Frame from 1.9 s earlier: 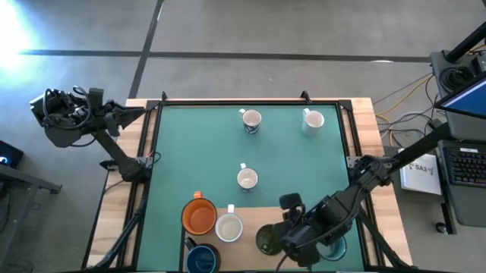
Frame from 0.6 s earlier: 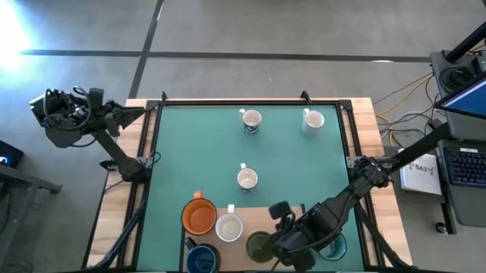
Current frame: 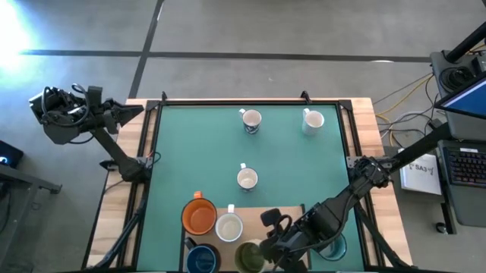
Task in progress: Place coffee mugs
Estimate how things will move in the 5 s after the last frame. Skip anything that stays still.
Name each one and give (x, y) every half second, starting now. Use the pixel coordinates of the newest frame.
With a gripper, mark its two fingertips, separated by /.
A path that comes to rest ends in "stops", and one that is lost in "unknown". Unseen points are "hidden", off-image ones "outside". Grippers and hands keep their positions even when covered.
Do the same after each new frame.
olive green mug: (251, 256) (245, 259) (238, 256) (233, 252) stops
robot's right gripper: (266, 254)/(265, 250) (261, 257)/(260, 254) (254, 253)/(253, 250) (249, 253)/(248, 249) (249, 256)/(248, 252) (253, 254)/(251, 247) (258, 242)/(257, 237) (265, 254)/(264, 249) (262, 260)/(261, 255) (258, 262)/(257, 258) (254, 257)/(253, 252)

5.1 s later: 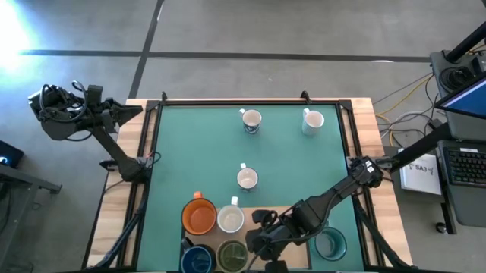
robot's right gripper: (253, 255)/(252, 250) (249, 249)/(248, 245) (250, 246)/(248, 242) (261, 238)/(260, 234) (277, 216)/(278, 212) (283, 212)/(285, 208) (310, 221)/(315, 214) (325, 225)/(329, 217) (312, 197)/(315, 189) (279, 165)/(283, 159) (259, 166)/(262, 160)

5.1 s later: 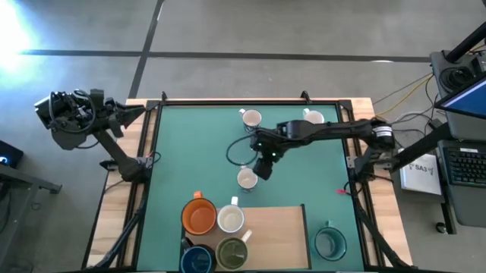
white mug with blue pattern: (247, 179) (248, 181) (252, 181) (263, 178) (272, 186) (289, 215) (291, 220) (287, 219) (286, 221) stops
robot's right gripper: (256, 167)/(259, 161) (248, 173)/(251, 168) (251, 173)/(251, 173) (264, 164)/(264, 164) (275, 172)/(275, 172) (290, 204)/(290, 204) (288, 206)/(288, 206) (285, 205)/(285, 205) (283, 210)/(283, 208) (278, 214)/(277, 212) (288, 209)/(288, 203)

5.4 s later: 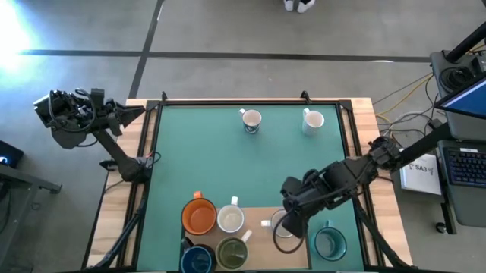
white mug with blue pattern: (283, 224) (285, 225) (286, 229) (283, 234) (280, 233) (277, 232) (275, 231) (275, 231) (276, 231) (275, 233) (270, 241)
robot's right gripper: (292, 217)/(296, 210) (293, 219)/(298, 212) (294, 216)/(294, 216) (280, 220)/(280, 219) (277, 221)/(277, 220) (275, 220)/(275, 218) (274, 222)/(274, 217) (281, 222)/(284, 217) (281, 227)/(283, 223) (281, 228)/(283, 223) (275, 236)/(277, 231)

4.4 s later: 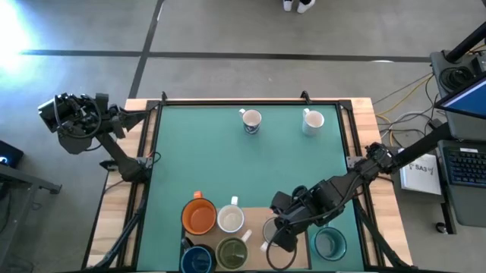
white mug with blue pattern: (276, 231) (271, 239) (268, 248) (265, 256) (264, 256) (263, 254) (264, 240) (264, 241) (264, 242) (263, 253) (263, 255)
robot's right gripper: (281, 228)/(283, 223) (277, 234)/(279, 230) (270, 246)/(272, 242) (264, 248)/(266, 243) (262, 248)/(264, 244) (265, 243)/(267, 239) (269, 233)/(271, 228) (269, 235)/(270, 230) (269, 235)/(270, 230) (266, 243)/(267, 238) (267, 249)/(268, 244)

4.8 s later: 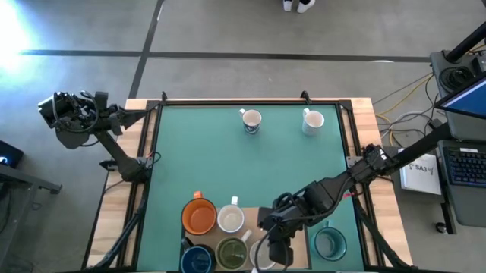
tall white mug: (312, 122) (312, 122) (312, 122) (312, 122) (312, 122) (312, 122) (312, 122) (312, 122) (291, 130) hidden hidden
robot's left gripper: (147, 111)/(148, 112) (147, 111)/(148, 112) (147, 111)/(148, 112) (149, 113)/(149, 115) (157, 123)/(159, 125) (155, 118)/(157, 119) stops
robot's right gripper: (267, 247)/(267, 242) (268, 249)/(268, 244) (272, 210)/(272, 205) (263, 158)/(265, 153) (272, 131)/(277, 127) (292, 126)/(299, 123) (302, 122)/(308, 119) (303, 123)/(304, 122) (294, 132)/(294, 132) (279, 144)/(279, 143) (274, 162)/(274, 162)

